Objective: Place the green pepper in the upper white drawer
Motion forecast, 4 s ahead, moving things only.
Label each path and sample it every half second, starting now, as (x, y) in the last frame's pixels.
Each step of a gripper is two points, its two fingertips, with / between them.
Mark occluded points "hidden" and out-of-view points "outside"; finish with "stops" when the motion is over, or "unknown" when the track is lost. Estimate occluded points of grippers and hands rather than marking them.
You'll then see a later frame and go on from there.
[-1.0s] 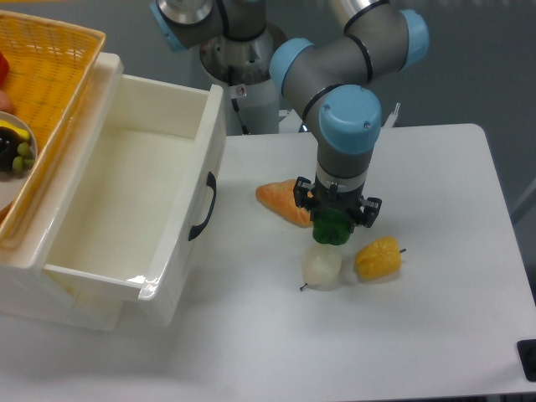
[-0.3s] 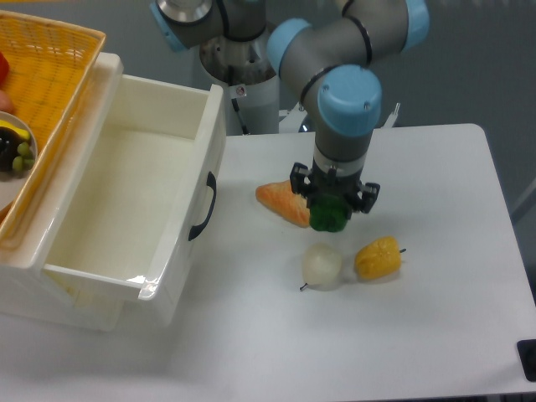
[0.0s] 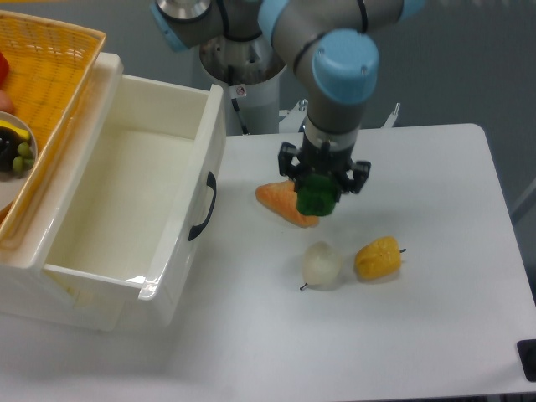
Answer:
green pepper: (317, 194) (273, 168) (247, 152) (220, 144) (183, 152) (165, 157) (157, 169) (151, 206) (156, 199)
gripper: (320, 196)/(305, 192) (276, 171)/(258, 168) (250, 153)/(231, 151) (223, 147)/(203, 144) (188, 158)/(166, 153) (174, 163)/(150, 157) (173, 164)/(140, 155) (184, 161)/(127, 145) (208, 163)/(151, 149)

